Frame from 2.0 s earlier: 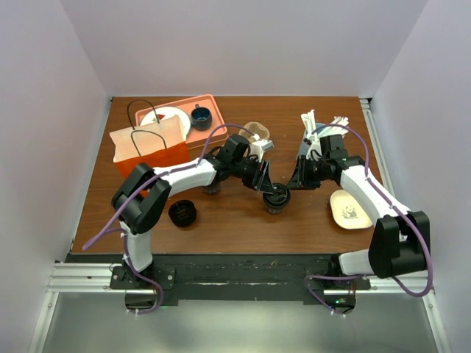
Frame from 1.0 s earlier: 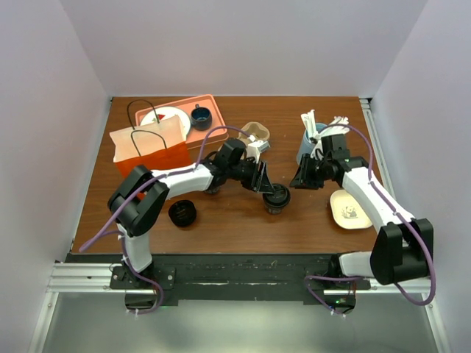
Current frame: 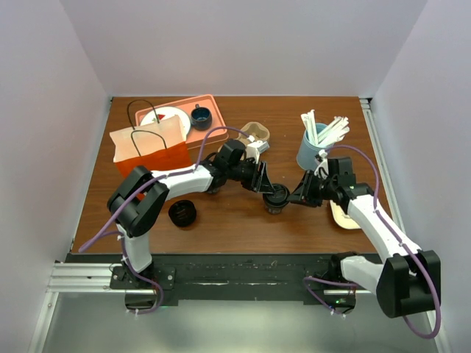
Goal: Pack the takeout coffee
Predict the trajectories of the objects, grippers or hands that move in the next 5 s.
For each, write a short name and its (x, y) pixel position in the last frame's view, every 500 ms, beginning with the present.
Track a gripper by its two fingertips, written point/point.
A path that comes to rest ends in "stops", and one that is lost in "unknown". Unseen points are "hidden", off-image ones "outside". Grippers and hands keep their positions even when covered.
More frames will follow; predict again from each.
robot's right gripper: (287, 199)/(290, 201) (287, 201)/(288, 202) (288, 198)/(292, 200) (290, 191)/(294, 193) (289, 188)/(291, 189) (290, 190)/(292, 191) (292, 188)/(296, 191) (296, 183)/(301, 185) (292, 185)/(296, 186) (294, 187)/(295, 188) (297, 186)/(301, 189)

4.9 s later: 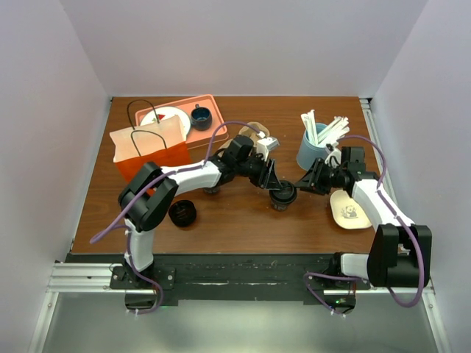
robot's right gripper: (295, 186)/(300, 188) (295, 195)/(299, 198) (293, 197)/(296, 199) (295, 198)/(296, 199) (296, 197)/(299, 199) (303, 186)/(307, 189) (297, 185)/(300, 187) (298, 186)/(300, 187) (298, 187)/(299, 188) (298, 188)/(299, 189) (298, 190)/(299, 193)

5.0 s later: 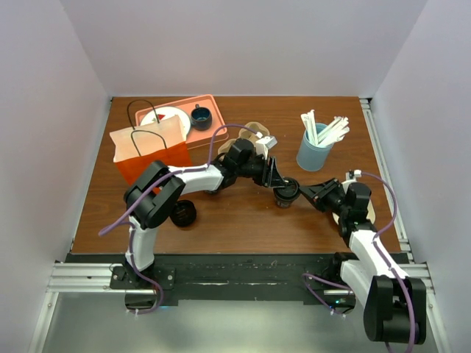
black lidded coffee cup: (286, 192) (286, 191) (286, 191) (288, 191) (291, 192) (292, 192) (291, 191) (291, 191) (289, 193) (281, 200) (281, 201)
robot's left gripper: (276, 187)/(281, 189) (276, 187)/(281, 189) (276, 186)/(281, 188) (277, 187)/(283, 189) (280, 188)/(286, 190) (281, 187)/(287, 189) (281, 186)/(286, 189) (281, 186)/(287, 188) (278, 185)/(285, 189) (267, 194)/(277, 197) (267, 197)/(277, 199)
robot's right gripper: (298, 191)/(299, 193) (297, 190)/(298, 193) (297, 189)/(298, 191) (299, 189)/(302, 193) (304, 189)/(307, 192) (305, 188)/(307, 189) (303, 189)/(303, 189) (303, 188)/(306, 189) (294, 189)/(298, 190) (294, 182)/(298, 184) (295, 183)/(299, 185)

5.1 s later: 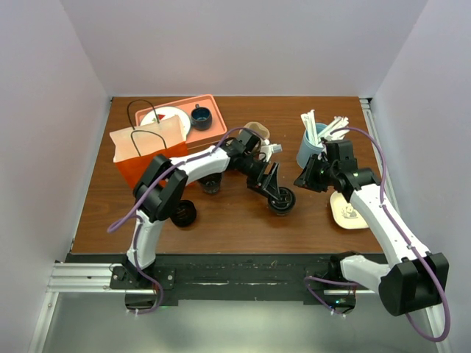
robot's left gripper: (267, 196)/(278, 198) (266, 193)/(278, 195) (268, 188)/(281, 191) (257, 188)/(269, 193) (260, 190)/(271, 195) (258, 187)/(271, 192) (267, 192)/(279, 196) (267, 189)/(279, 194) (267, 190)/(277, 194) (266, 191)/(277, 195) (263, 188)/(276, 193)

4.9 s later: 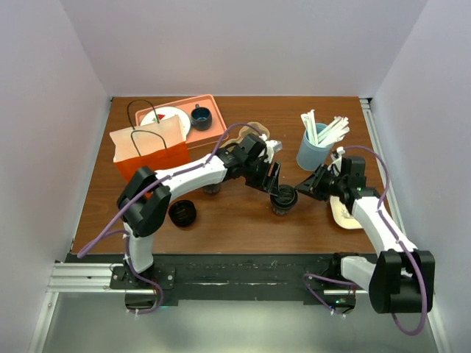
black lidded coffee cup: (283, 199) (283, 200) (283, 200) (283, 199) (289, 193) (308, 185) (321, 185) (326, 181) (324, 177) (321, 176) (313, 180)
robot's left gripper: (264, 189)/(276, 193) (260, 168)/(279, 174) (232, 167)/(253, 171) (239, 162)/(259, 166) (239, 153)/(259, 158) (233, 148)/(254, 154) (232, 148)/(253, 153) (228, 146)/(250, 151) (225, 145)/(248, 150) (225, 143)/(248, 148) (225, 141)/(248, 146)
robot's right gripper: (295, 188)/(298, 190) (302, 186)/(306, 188) (298, 194)/(304, 197) (293, 196)/(298, 198) (297, 193)/(297, 193) (324, 184)/(324, 184) (335, 186)/(335, 186) (339, 181)/(340, 182) (338, 177)/(339, 178) (335, 178)/(340, 180) (331, 172)/(346, 178)

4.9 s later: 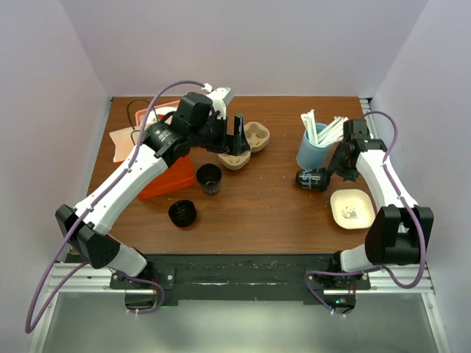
black lidded coffee cup: (313, 179) (310, 181) (310, 181) (310, 181) (309, 178) (310, 173) (311, 173) (310, 174) (302, 175) (287, 175) (281, 175)
robot's left gripper: (225, 143)/(248, 147) (223, 131)/(246, 136) (217, 137)/(240, 142) (217, 141)/(240, 146) (218, 143)/(240, 148) (217, 145)/(239, 151) (212, 140)/(235, 145) (197, 109)/(222, 115) (190, 107)/(216, 112) stops
robot's right gripper: (332, 175)/(344, 180) (331, 161)/(347, 167) (315, 180)/(329, 184) (314, 182)/(326, 184) (317, 181)/(323, 182) (322, 178)/(328, 178) (322, 173)/(328, 173) (312, 173)/(318, 171) (308, 174)/(313, 171) (286, 173)/(290, 169) (290, 177)/(294, 173)

